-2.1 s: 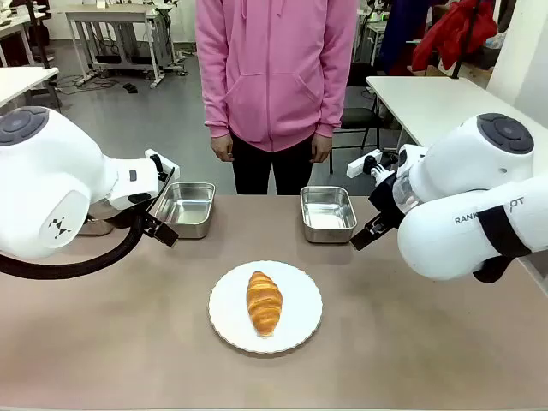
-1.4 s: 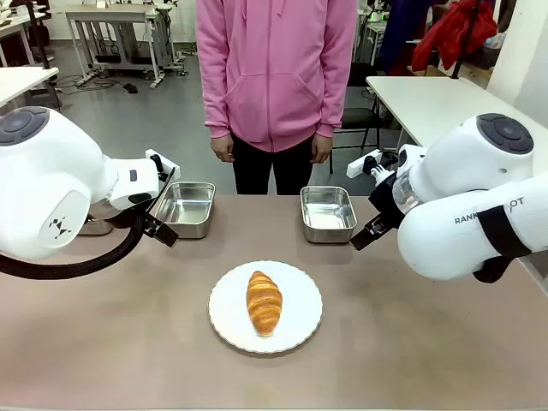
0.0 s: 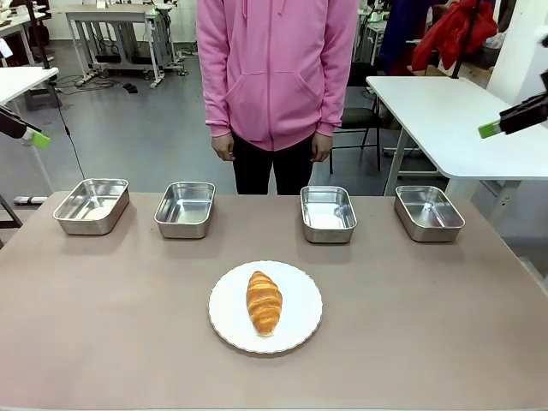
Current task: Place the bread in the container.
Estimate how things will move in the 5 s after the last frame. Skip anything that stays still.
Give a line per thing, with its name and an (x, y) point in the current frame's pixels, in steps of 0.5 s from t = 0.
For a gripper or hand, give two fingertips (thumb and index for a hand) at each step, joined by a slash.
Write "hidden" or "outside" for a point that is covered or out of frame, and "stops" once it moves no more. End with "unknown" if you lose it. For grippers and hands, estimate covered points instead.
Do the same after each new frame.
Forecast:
robot's left gripper: (47, 145)/(40, 134) (47, 149)/(40, 138) (32, 130)/(24, 118) (18, 113)/(14, 103) (11, 106)/(13, 96) stops
robot's right gripper: (500, 121)/(480, 134) (494, 124)/(474, 138) (507, 110)/(486, 124) (515, 101)/(495, 112) (518, 97)/(500, 108) stops

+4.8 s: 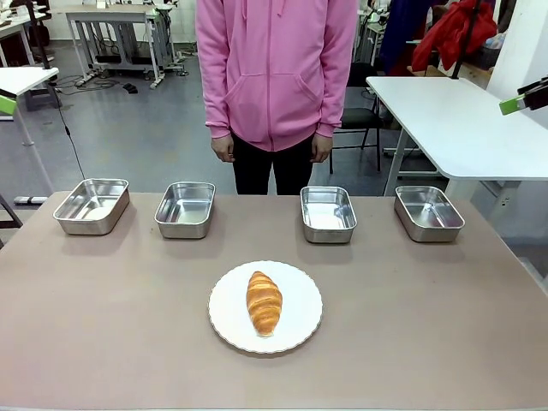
hand on the left: (232, 158)/(229, 162) (232, 158)/(229, 162) (230, 162)/(224, 166) (204, 169)/(194, 177) (205, 175)/(196, 182) (205, 169)/(197, 182) stops
hand on the right: (313, 158)/(315, 163) (313, 158)/(315, 163) (313, 158)/(316, 163) (314, 158)/(317, 163) (318, 158)/(319, 162) (322, 156)/(325, 160) (341, 156)/(343, 160) (329, 158)/(331, 162) (316, 160)/(320, 163) (307, 161)/(310, 164) (309, 159)/(312, 163)
robot's left gripper: (12, 107)/(13, 98) (12, 107)/(13, 98) (12, 107)/(13, 98) (12, 107)/(13, 98) (12, 107)/(13, 98) (12, 107)/(13, 98) (12, 107)/(13, 98) (12, 107)/(13, 98) (13, 107)/(15, 97) (93, 112)/(82, 102) (211, 182)/(177, 172)

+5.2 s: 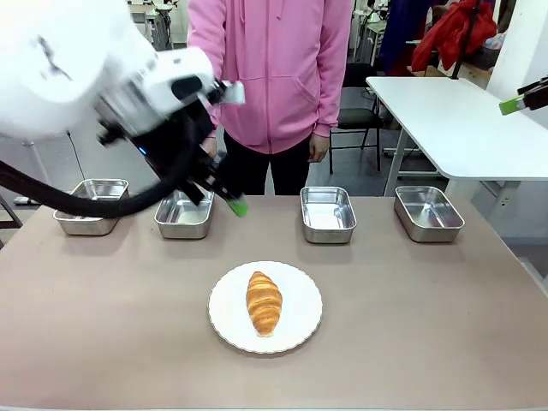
croissant bread: (264, 303) (264, 303) (264, 303) (264, 303) (264, 303) (264, 303) (263, 303) (263, 303) (262, 303) (253, 275) (204, 215)
robot's left gripper: (244, 214)/(205, 203) (254, 220)/(215, 209) (269, 239)/(226, 230) (290, 287)/(242, 283) (293, 294)/(246, 295) (284, 305)/(239, 304) (286, 306)/(243, 306) (280, 309)/(250, 309) (276, 308)/(251, 308) (277, 296)/(256, 297) (215, 211)/(196, 212)

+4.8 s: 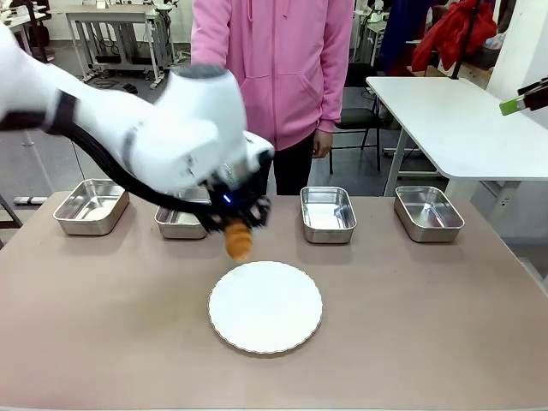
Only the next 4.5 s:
croissant bread: (237, 235) (155, 186) (153, 185) (168, 191) (177, 194) (184, 198) (188, 205) (190, 210) stops
robot's left gripper: (252, 242)/(233, 243) (171, 191)/(153, 192) (169, 190)/(152, 191) (184, 196)/(168, 197) (195, 201)/(181, 202) (200, 200)/(177, 200) (205, 197)/(174, 197) (206, 196)/(174, 196) (206, 195)/(174, 195) (183, 171)/(146, 171)

